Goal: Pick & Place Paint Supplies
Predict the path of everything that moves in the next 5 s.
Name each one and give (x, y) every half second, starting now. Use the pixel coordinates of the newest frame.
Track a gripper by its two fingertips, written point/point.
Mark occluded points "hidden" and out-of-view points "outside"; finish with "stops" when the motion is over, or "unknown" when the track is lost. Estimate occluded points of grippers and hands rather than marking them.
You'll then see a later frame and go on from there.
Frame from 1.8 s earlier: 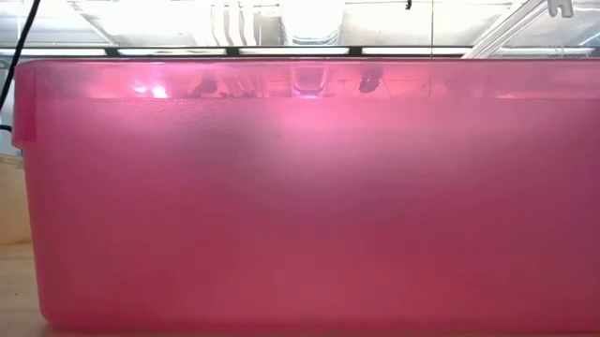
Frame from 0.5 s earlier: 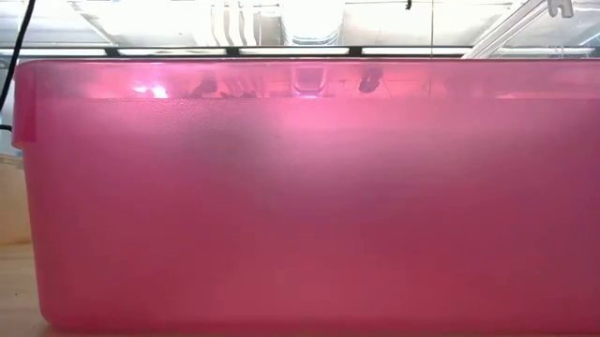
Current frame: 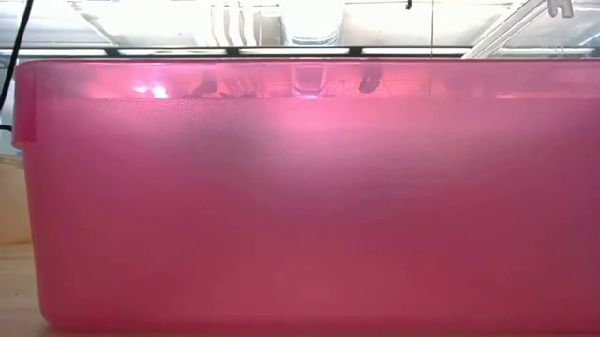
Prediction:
right gripper: outside outside outside outside outside outside outside outside (537, 123)/(571, 123) (534, 133)/(565, 133) (541, 136)/(569, 136)

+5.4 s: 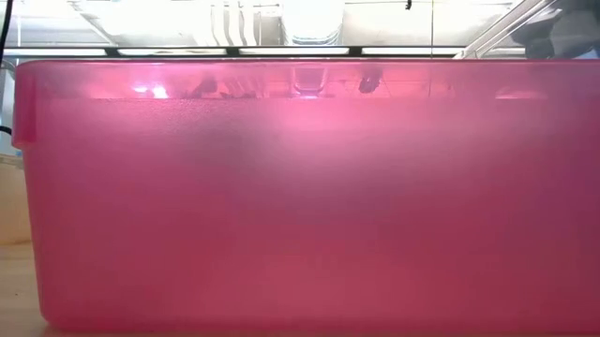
right gripper: (558, 136)/(583, 136) (574, 129)/(594, 129) (583, 122)/(598, 122) outside outside outside outside outside outside outside outside

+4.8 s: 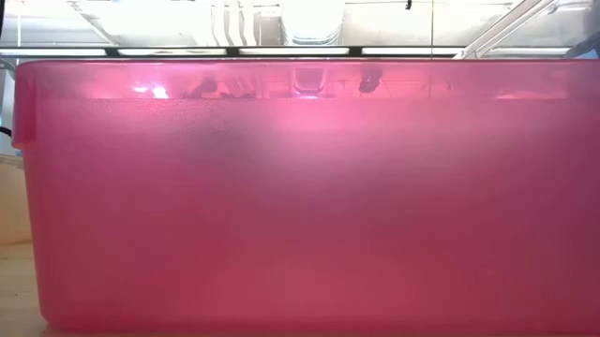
left gripper: outside (171, 114)/(184, 110) (163, 129)/(178, 125) (195, 89)/(203, 85) (202, 83)/(209, 80) (207, 80)/(214, 77) (208, 80)/(215, 77) (202, 82)/(210, 80) (178, 142)/(196, 139) (163, 187)/(190, 184) (164, 209)/(200, 207)

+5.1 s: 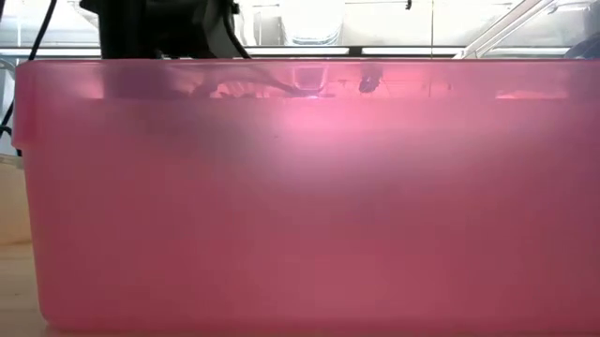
left gripper: (165, 213)/(202, 211) (169, 223)/(206, 220) (165, 227)/(202, 225) (166, 228)/(203, 226) (170, 227)/(207, 224) (170, 227)/(207, 224) (170, 227)/(207, 225) (171, 228)/(208, 225) (173, 230)/(211, 227) (169, 234)/(206, 231) (171, 236)/(206, 233)

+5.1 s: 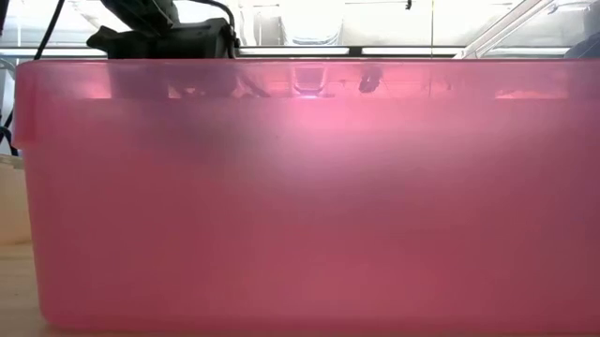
paintbrush: hidden hidden hidden hidden hidden hidden (267, 95) (290, 120) (297, 125) hidden hidden
left gripper: (172, 236)/(206, 233) (176, 236)/(202, 233) (183, 238)/(201, 235) (190, 240)/(200, 238) (192, 214)/(202, 212) (203, 161)/(212, 158) (249, 120)/(259, 116) (267, 150)/(277, 144) (262, 153)/(292, 143) (256, 152)/(295, 141) (225, 116)/(271, 110)

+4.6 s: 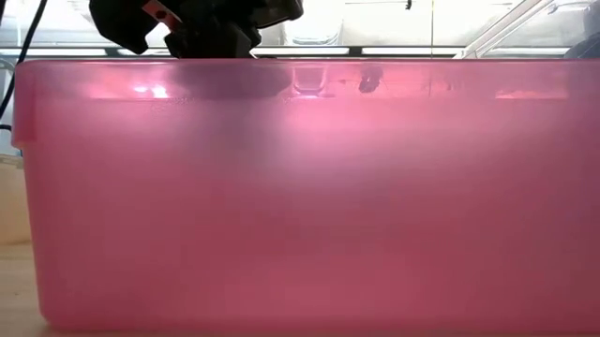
left gripper: (255, 152)/(295, 140) (217, 107)/(264, 103) (174, 155)/(225, 150) (183, 192)/(230, 185) (198, 211)/(241, 205) (213, 230)/(253, 225) (210, 239)/(249, 234) (210, 242)/(247, 237) (215, 244)/(244, 240) (215, 242)/(238, 238) (214, 238)/(231, 235)

